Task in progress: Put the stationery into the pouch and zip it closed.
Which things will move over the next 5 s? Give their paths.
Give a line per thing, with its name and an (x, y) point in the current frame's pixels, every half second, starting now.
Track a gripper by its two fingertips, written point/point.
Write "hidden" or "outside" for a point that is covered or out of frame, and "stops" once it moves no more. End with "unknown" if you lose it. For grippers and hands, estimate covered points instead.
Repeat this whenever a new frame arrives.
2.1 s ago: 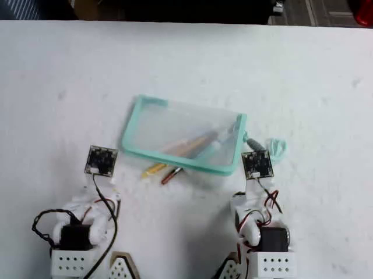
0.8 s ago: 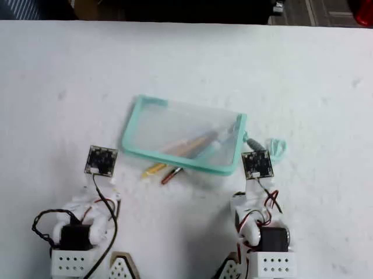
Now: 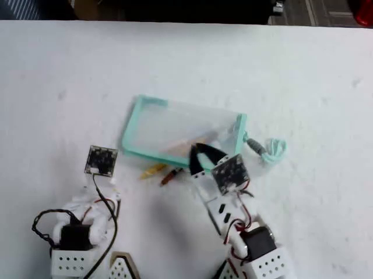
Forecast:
left gripper: (100, 183)/(106, 184) (87, 161)/(92, 162) (92, 131)/(96, 131) (107, 118)/(110, 119) (111, 122)/(114, 123) (115, 127)/(119, 128) (117, 126)/(121, 127) (117, 127)/(122, 128) (122, 134)/(127, 137) (124, 137)/(129, 140) (125, 137)/(129, 140)
right gripper: (193, 145)/(197, 143) (210, 147)/(214, 146) (236, 138)/(240, 138) (239, 137)/(243, 137) (239, 138)/(243, 138) (239, 138)/(243, 138) (237, 146)/(241, 145) (241, 144)/(246, 142) (252, 142)/(260, 140) (249, 141)/(263, 133) (245, 143)/(260, 133)

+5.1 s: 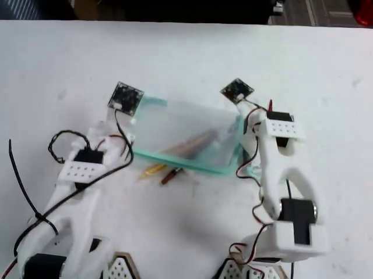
translucent pouch with teal zipper: (182, 136) (180, 136) (177, 135) (174, 126) (145, 117) (133, 134) (129, 153) (128, 168) (127, 182) (137, 191) (142, 192)
left gripper: (125, 137)/(129, 140) (125, 137)/(129, 140) (125, 137)/(129, 140) (125, 137)/(129, 140) (116, 132)/(137, 140) (108, 136)/(138, 148) (100, 141)/(129, 158) (101, 158)/(129, 184) (102, 175)/(129, 209) (135, 174)/(148, 209) (145, 171)/(153, 202)
right gripper: (245, 144)/(259, 134) (241, 144)/(250, 137) (238, 144)/(244, 139) (231, 108)/(238, 103) (169, 87)/(175, 81) (129, 111)/(135, 105) (130, 140)/(135, 132) (142, 168)/(146, 158) (155, 195)/(157, 183) (150, 194)/(153, 181) (151, 177)/(155, 165)

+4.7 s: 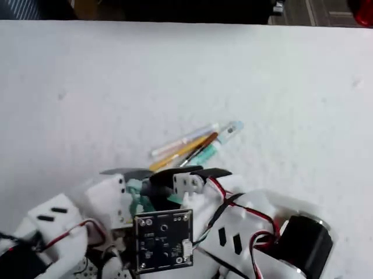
translucent pouch with teal zipper: (145, 196) (140, 189) (132, 147) (128, 134) (127, 137) (125, 135) (125, 134) (126, 133) (126, 132) (121, 128) (117, 125)
left gripper: (153, 171)/(160, 203) (139, 171)/(149, 201) (112, 138)/(131, 156) (100, 134)/(120, 140) (98, 143)/(116, 143) (98, 143)/(115, 144) (98, 141)/(115, 142) (99, 139)/(115, 139) (99, 135)/(114, 135) (93, 130)/(108, 128) (87, 124)/(102, 121)
right gripper: (147, 190)/(149, 178) (154, 169)/(159, 156) (131, 137)/(136, 126) (125, 121)/(131, 113) (133, 111)/(139, 104) (144, 90)/(150, 85) (158, 85)/(170, 79) (174, 90)/(194, 81) (188, 97)/(214, 86) (192, 109)/(216, 100) (196, 120)/(218, 114)

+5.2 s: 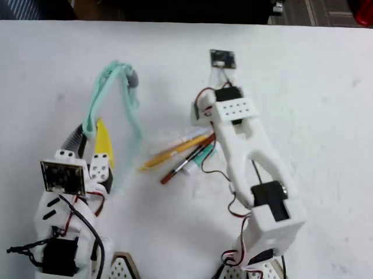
translucent pouch with teal zipper: (115, 124) (117, 125) (119, 126) (119, 126) (119, 126) (120, 126) (121, 126) (122, 127) stops
white pen: (184, 140) (183, 140) (182, 144) (191, 153) (198, 141) (205, 98) (186, 74) (135, 85) (128, 105) (121, 127) (122, 128)
brown and black marker: (189, 158) (192, 155) (189, 160) (201, 166) (206, 164) (206, 164) (206, 164) (206, 164) hidden hidden (206, 164)
yellow pen: (173, 153) (172, 153) (175, 155) (194, 172) (197, 171) (191, 170) stops
green and white glue stick: (202, 158) (202, 159) (202, 159) (211, 166) (216, 166) (217, 166) (217, 166) hidden hidden hidden hidden
left gripper: (85, 122)/(100, 118) (87, 133)/(119, 127) (92, 135)/(125, 134) (92, 137)/(126, 134) (94, 139)/(127, 137) (94, 139)/(130, 137) (97, 139)/(138, 140) stops
right gripper: (198, 125)/(219, 120) (192, 138)/(212, 131) (193, 138)/(209, 133) (193, 130)/(203, 128) (201, 116)/(211, 115) (212, 77)/(222, 76) (196, 56)/(211, 55) (138, 71)/(157, 65) (128, 91)/(146, 83) (117, 99)/(152, 71) (128, 92)/(161, 69)

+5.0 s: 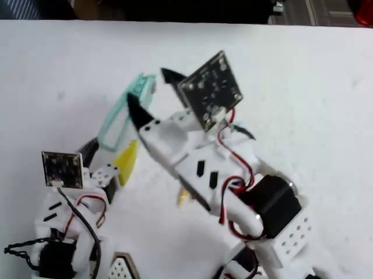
brown and black marker: (206, 164) (206, 164) (206, 164) (205, 165) (204, 165) (205, 165) (207, 166) (208, 166) (208, 166) (207, 159) (203, 127)
yellow pen: (191, 170) (191, 170) (191, 170) (192, 172) (193, 174) (195, 173) (198, 171) stops
right gripper: (128, 92)/(161, 69) (201, 79)/(235, 73) (212, 124)/(236, 120) (209, 134)/(231, 129) (206, 144)/(225, 138) (206, 144)/(222, 139) (207, 141)/(219, 139) (208, 139)/(217, 138) (208, 139)/(217, 138) (208, 132)/(217, 131) (206, 94)/(216, 94)

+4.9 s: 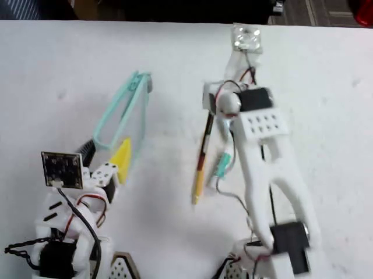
brown and black marker: (207, 131) (185, 112) (161, 94) (120, 86) (116, 92) (119, 113) (118, 124) stops
right gripper: (210, 101)/(219, 99) (190, 70)/(203, 70) (165, 54)/(179, 52) (115, 43)/(130, 40) (112, 51)/(127, 48) (117, 79)/(137, 70) (127, 104)/(155, 88) (160, 129)/(184, 118) (194, 155)/(213, 148) (197, 150)/(211, 146) (200, 147)/(210, 145)

